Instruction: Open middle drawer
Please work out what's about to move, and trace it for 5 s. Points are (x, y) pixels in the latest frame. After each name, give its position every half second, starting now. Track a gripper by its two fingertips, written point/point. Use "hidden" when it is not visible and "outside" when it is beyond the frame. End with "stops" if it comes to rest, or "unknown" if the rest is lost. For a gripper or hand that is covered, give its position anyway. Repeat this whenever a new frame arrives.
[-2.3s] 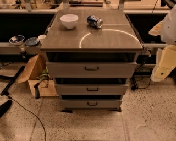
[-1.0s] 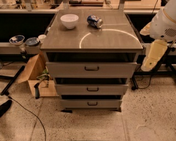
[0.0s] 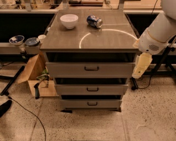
robot gripper: (134, 77)/(133, 46) (132, 81)/(132, 52) (130, 85)/(131, 58) (129, 89)/(130, 62) (128, 92)/(129, 66) (127, 95)/(126, 70) (127, 98)/(123, 74) (126, 100)/(122, 76) (125, 102)/(123, 78) (124, 103)/(123, 79) (124, 103)/(122, 79)

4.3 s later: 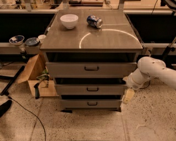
robot gripper: (125, 103)/(123, 79) (124, 103)/(123, 79) (123, 104)/(122, 80) (122, 103)/(122, 81) (120, 103)/(122, 82) (119, 103)/(121, 82) (118, 103)/(120, 82) (117, 102)/(120, 82) (116, 101)/(120, 82) stops

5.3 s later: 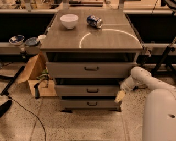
grey middle drawer: (91, 86) (91, 87) (91, 89) (91, 91) (91, 93) (91, 96) (91, 97) stops
robot gripper: (116, 102)/(119, 83) (116, 102)/(120, 83) (117, 104)/(120, 85) (118, 104)/(121, 89) (119, 100)/(120, 94) (122, 104)/(122, 100) (125, 105)/(125, 103) (125, 109)/(125, 100) (125, 112)/(126, 97) (127, 116)/(128, 93) (126, 117)/(126, 96)

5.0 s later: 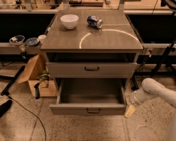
grey middle drawer: (91, 97) (91, 98) (91, 99) (91, 99) (91, 99) (91, 100) (91, 102) stops
robot gripper: (126, 117)/(126, 96) (124, 116)/(126, 100) (125, 114)/(127, 104) (126, 113)/(127, 104) (128, 113)/(128, 107) (129, 114)/(128, 109) (130, 115)/(129, 112) (130, 116)/(129, 113) (131, 118)/(131, 115) (131, 117)/(130, 115) (132, 123)/(133, 109)

